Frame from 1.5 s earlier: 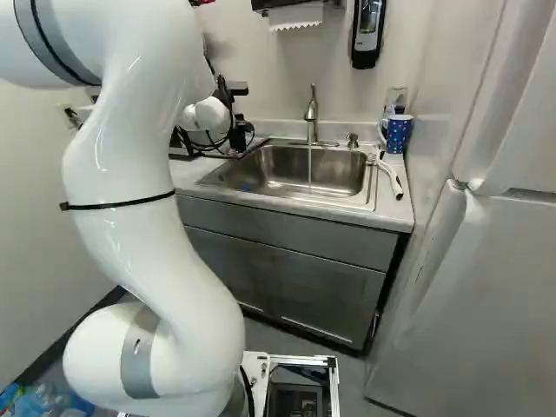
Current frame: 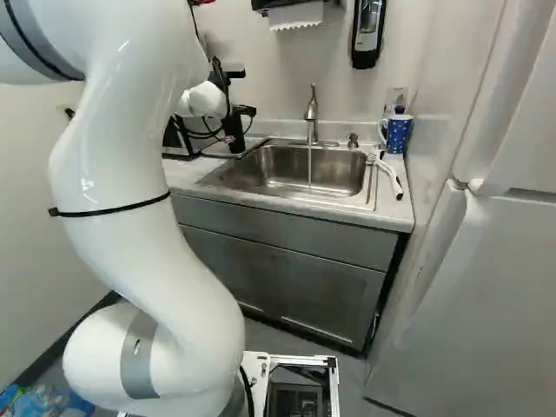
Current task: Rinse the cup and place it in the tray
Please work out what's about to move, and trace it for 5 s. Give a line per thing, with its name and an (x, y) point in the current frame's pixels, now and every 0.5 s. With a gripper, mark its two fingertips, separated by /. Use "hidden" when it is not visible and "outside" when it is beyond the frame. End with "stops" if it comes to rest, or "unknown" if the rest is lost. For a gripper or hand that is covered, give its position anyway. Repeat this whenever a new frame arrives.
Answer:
black robot gripper: (218, 110)/(255, 112) (220, 100)/(257, 102) (222, 90)/(260, 92) (233, 81)/(271, 83) (244, 74)/(283, 76) (258, 72)/(296, 75) (268, 68)/(306, 70) (277, 65)/(315, 67) (279, 69)/(315, 70) (280, 72)/(316, 74) (281, 74)/(316, 76)

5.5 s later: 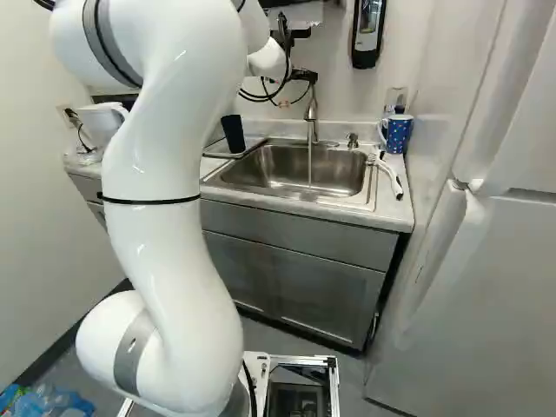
black robot gripper: (281, 76)/(317, 77) (279, 80)/(316, 82) (277, 85)/(315, 87) (275, 82)/(314, 83) (267, 89)/(307, 91) (260, 97)/(299, 98) (253, 111)/(296, 114) (253, 120)/(299, 124) (258, 123)/(305, 128) stops

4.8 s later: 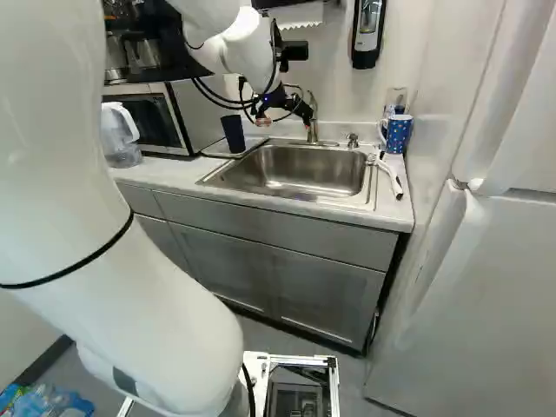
black robot gripper: (260, 124)/(308, 129) (260, 124)/(308, 129) (260, 124)/(308, 129) (260, 124)/(308, 129) (260, 124)/(308, 129) (260, 124)/(308, 129) (260, 124)/(308, 129) (260, 124)/(308, 129) (259, 129)/(306, 133) (257, 134)/(304, 139) (250, 144)/(299, 149)

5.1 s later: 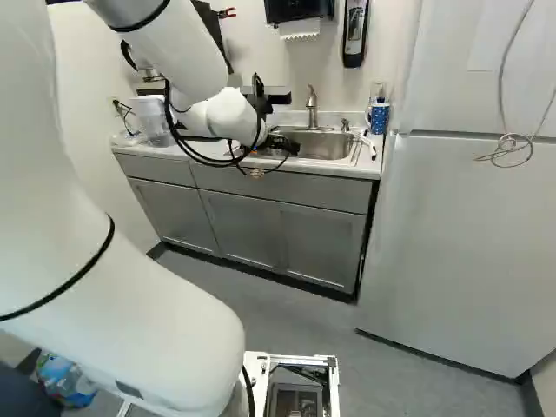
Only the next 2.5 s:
black robot gripper: (248, 146)/(297, 151) (241, 163)/(290, 168) (233, 180)/(284, 184) (228, 191)/(281, 195) (224, 197)/(278, 202) (224, 199)/(278, 204)

